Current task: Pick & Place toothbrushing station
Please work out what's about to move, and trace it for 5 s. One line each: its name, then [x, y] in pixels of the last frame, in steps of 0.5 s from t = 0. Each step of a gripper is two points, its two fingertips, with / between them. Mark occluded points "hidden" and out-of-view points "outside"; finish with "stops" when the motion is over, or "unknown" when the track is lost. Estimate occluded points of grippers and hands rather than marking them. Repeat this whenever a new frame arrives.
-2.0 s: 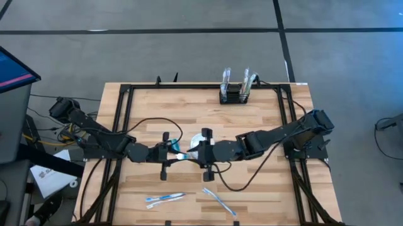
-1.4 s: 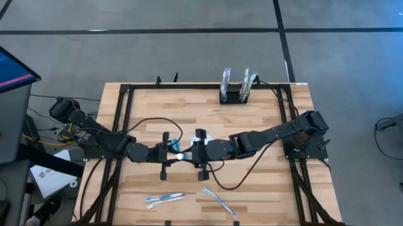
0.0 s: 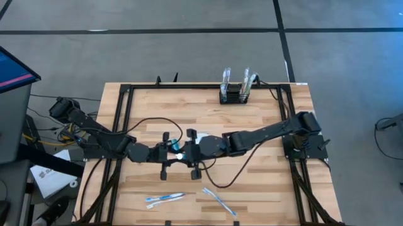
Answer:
teal toothpaste tube: [183, 156] [183, 156] [183, 156] [185, 155] [194, 146] [208, 134] [217, 122] [225, 109] [232, 99] [237, 92] [238, 89]
robot's right gripper: [174, 159]/[174, 152] [174, 159]/[174, 152] [174, 159]/[174, 155] [177, 157]/[176, 152] [186, 146]/[186, 142] [200, 133]/[201, 129] [214, 115]/[215, 111] [219, 102]/[221, 99] [225, 93]/[227, 91] [231, 85]/[233, 83] [231, 81]/[234, 79]

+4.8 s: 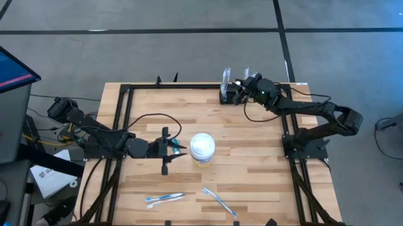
teal toothpaste tube: [238, 89] [237, 89] [238, 89] [239, 89] [241, 91] [241, 92] [240, 92] [237, 92] [234, 92] [234, 93] [234, 96]
robot's left gripper: [187, 148]/[187, 153] [187, 147]/[187, 152] [187, 145]/[188, 149] [187, 142]/[188, 147] stops

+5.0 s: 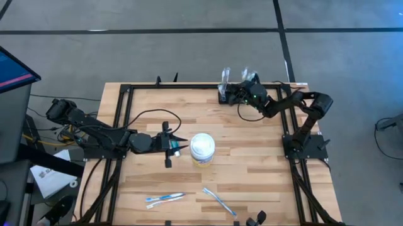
robot's left gripper: [188, 141]/[188, 145] [188, 141]/[188, 145] [186, 143]/[187, 147] [175, 138]/[175, 143] [174, 144]/[173, 147] [176, 142]/[173, 147] [177, 142]/[172, 149] [176, 141]/[171, 147] [174, 141]/[169, 146] [176, 142]/[170, 146] [173, 143]/[168, 148]
robot's right gripper: [227, 88]/[229, 86] [228, 85]/[231, 84] [228, 92]/[230, 90] [227, 99]/[229, 96] [225, 103]/[227, 100] [225, 104]/[227, 101] [225, 106]/[227, 103] stops

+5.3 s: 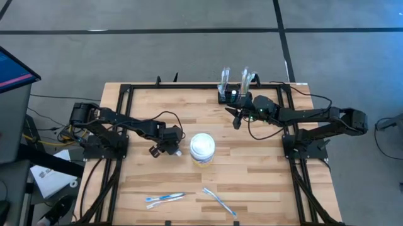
teal toothpaste tube: [174, 148] [175, 148] [175, 149] [177, 149] [178, 149] [178, 149] [178, 148] [178, 144] [178, 141] [184, 135] [193, 133]
robot's left gripper: [173, 144]/[169, 148] [173, 145]/[170, 149] [173, 145]/[171, 148] [173, 145]/[172, 147] [176, 145]/[174, 148] [176, 145]/[174, 148] [176, 145]/[175, 147] [178, 142]/[177, 145] [177, 139]/[177, 142] [185, 133]/[185, 136] [195, 133]/[195, 137]
robot's right gripper: [225, 108]/[226, 105] [225, 108]/[227, 105] [225, 109]/[227, 105] [225, 109]/[227, 106] [225, 109]/[227, 106] [225, 109]/[227, 106] [225, 109]/[227, 106] [225, 109]/[227, 106] [224, 110]/[225, 107] [221, 111]/[222, 108] [219, 118]/[219, 114]

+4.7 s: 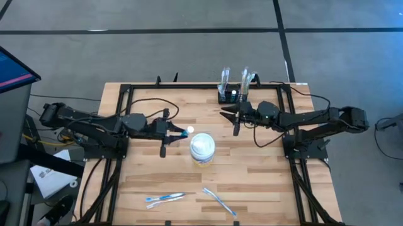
teal toothpaste tube: [186, 132] [197, 133] [203, 133] [207, 133] [214, 135] [219, 135] [219, 136] [219, 136] [219, 135] [222, 127] [227, 115]
robot's left gripper: [188, 132]/[187, 135] [199, 132]/[199, 135] [206, 133]/[206, 136] [209, 134]/[209, 137] [216, 136]/[217, 139] [220, 136]/[220, 139] [220, 136]/[220, 139] [220, 135]/[220, 139] [219, 132]/[219, 138] stops
robot's right gripper: [220, 112]/[221, 109] [219, 123]/[220, 118] [220, 132]/[219, 127] [220, 135]/[220, 127] [221, 138]/[220, 128] [221, 138]/[220, 129] [220, 135]/[220, 131] [220, 136]/[220, 131] [220, 136]/[220, 131] [219, 127]/[219, 123] [225, 111]/[226, 107]

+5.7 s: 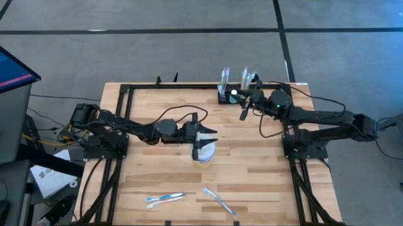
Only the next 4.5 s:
teal toothpaste tube: [233, 97] [236, 90] [233, 89] [232, 87] [233, 86] [235, 86] [234, 88] [232, 90] stops
robot's right gripper: [231, 94]/[232, 91] [235, 85]/[237, 82] [232, 81]/[234, 79] [231, 81]/[233, 79] [233, 78]/[235, 76] [234, 79]/[236, 78] [234, 81]/[236, 80] [231, 85]/[233, 83] [228, 88]/[230, 87] [227, 89]/[230, 87]

